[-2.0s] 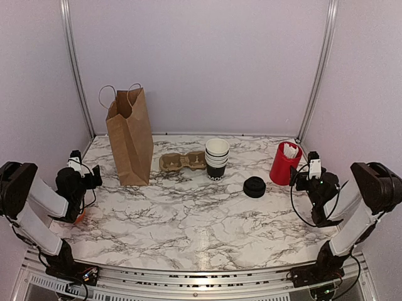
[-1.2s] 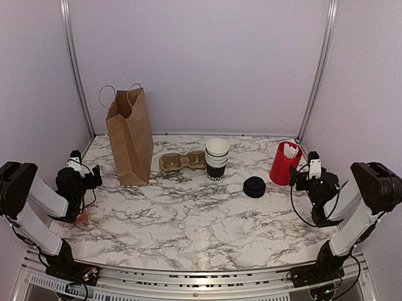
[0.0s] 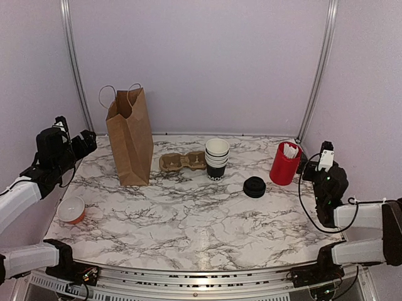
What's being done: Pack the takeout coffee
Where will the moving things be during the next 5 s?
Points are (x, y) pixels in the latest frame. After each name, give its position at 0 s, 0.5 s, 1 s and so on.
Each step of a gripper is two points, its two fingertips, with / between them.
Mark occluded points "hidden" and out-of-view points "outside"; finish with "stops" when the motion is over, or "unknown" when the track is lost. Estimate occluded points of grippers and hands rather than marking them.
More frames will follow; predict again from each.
robot's left gripper: (74, 146)/(94, 134) (68, 139)/(88, 126) (76, 135)/(97, 122) (84, 153)/(104, 142) (86, 161)/(106, 150) stops
robot's right gripper: (301, 153)/(324, 157) (314, 154)/(334, 165) (316, 154)/(336, 167) (294, 131)/(318, 138) (228, 133)/(249, 129) (202, 144)/(213, 139) (203, 145)/(212, 142) (206, 150)/(211, 148) (207, 147)/(208, 147) (208, 147)/(208, 147) (204, 142)/(204, 142)

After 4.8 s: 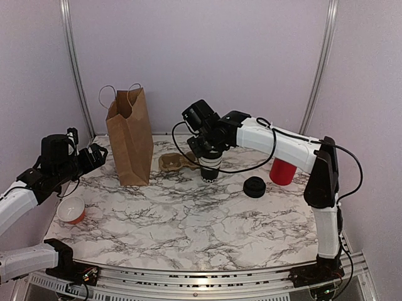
black paper coffee cup: (211, 154) (212, 145) (213, 133) (212, 138) hidden hidden (202, 211) stops
robot's right gripper: (203, 144)/(203, 144) (206, 136)/(206, 136) (205, 126)/(205, 126) (203, 121)/(203, 121) (192, 164)/(193, 163) (195, 195)/(195, 195) (190, 209)/(190, 209) (187, 210)/(188, 210) (188, 211)/(188, 211) (188, 212)/(188, 212) (186, 216)/(190, 211)

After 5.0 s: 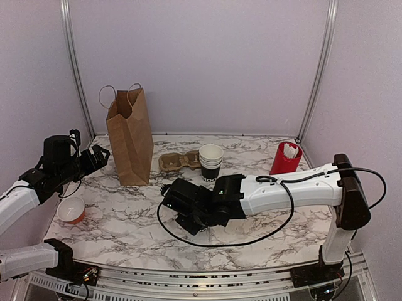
robot's right gripper: (186, 216)/(190, 211) (185, 205)/(196, 194) (198, 188)/(217, 173) (229, 187)/(252, 176) (237, 182)/(259, 175) (244, 183)/(265, 179) (246, 186)/(264, 182) (247, 185)/(263, 182) (247, 185)/(263, 182) (247, 184)/(263, 180) (245, 182)/(261, 178)

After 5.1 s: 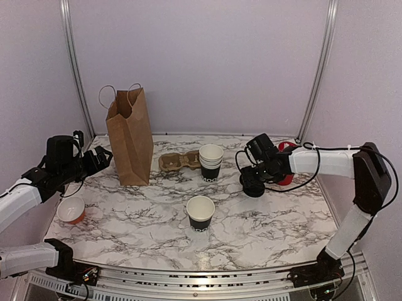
black plastic lid: (251, 179) (228, 187) (208, 195) (201, 204) stops
robot's left gripper: (93, 165)/(111, 155) (104, 167)/(123, 159) (126, 179)/(146, 174) (145, 189)/(165, 186) (155, 192)/(175, 190) (159, 194)/(179, 192) (161, 198)/(181, 197) (170, 202)/(187, 202) (174, 204)/(188, 204) stops
robot's right gripper: (243, 180)/(259, 176) (223, 182)/(239, 174) (202, 202)/(217, 190) (195, 210)/(211, 198) (194, 212)/(210, 199) stops

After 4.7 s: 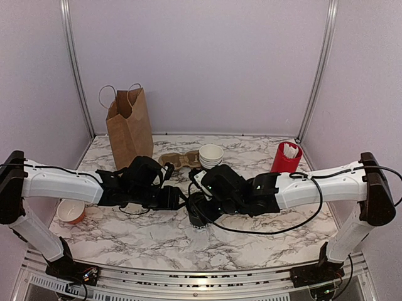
robot's left gripper: (174, 204)/(188, 203) (175, 204)/(188, 203) (175, 203)/(188, 202) (175, 204)/(188, 203) (174, 203)/(188, 203) (174, 203)/(188, 204) (177, 199)/(191, 199) (178, 198)/(191, 199) (182, 200)/(190, 200) (181, 201)/(190, 202) (184, 203)/(191, 203)
robot's right gripper: (192, 211)/(208, 200) (192, 211)/(208, 201) (192, 211)/(209, 200) (192, 212)/(210, 200) (190, 211)/(209, 198) (191, 204)/(211, 191) (207, 199)/(226, 190) (219, 197)/(226, 194) (214, 200)/(219, 199) (215, 206)/(221, 204) (214, 206)/(220, 204)

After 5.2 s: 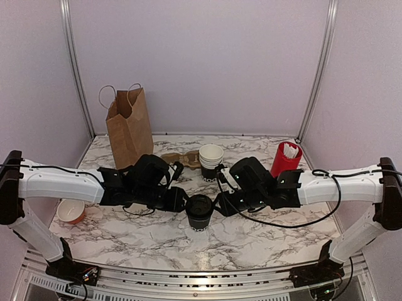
black paper coffee cup: (199, 214) (201, 218) (195, 221) (195, 221) (196, 223) (196, 226) (196, 228) (197, 228) (197, 228) (199, 227) (202, 225)
black plastic lid: (199, 206) (203, 209) (195, 213) (195, 213) (196, 216) (196, 219) (196, 221) (197, 221) (197, 220) (199, 219) (202, 217)
robot's left gripper: (184, 204)/(191, 204) (178, 198)/(187, 198) (177, 204)/(185, 205) (177, 204)/(185, 204) (176, 203)/(184, 204) (175, 203)/(183, 204) (166, 216)/(178, 218) (167, 225)/(179, 226) (172, 231)/(183, 232) (175, 230)/(185, 231) (178, 225)/(188, 227)
robot's right gripper: (213, 206)/(220, 204) (215, 206)/(221, 203) (207, 205)/(215, 201) (193, 205)/(209, 194) (183, 218)/(199, 207) (188, 217)/(205, 206) (193, 221)/(215, 205) (207, 235)/(225, 215) (211, 245)/(227, 225) stops

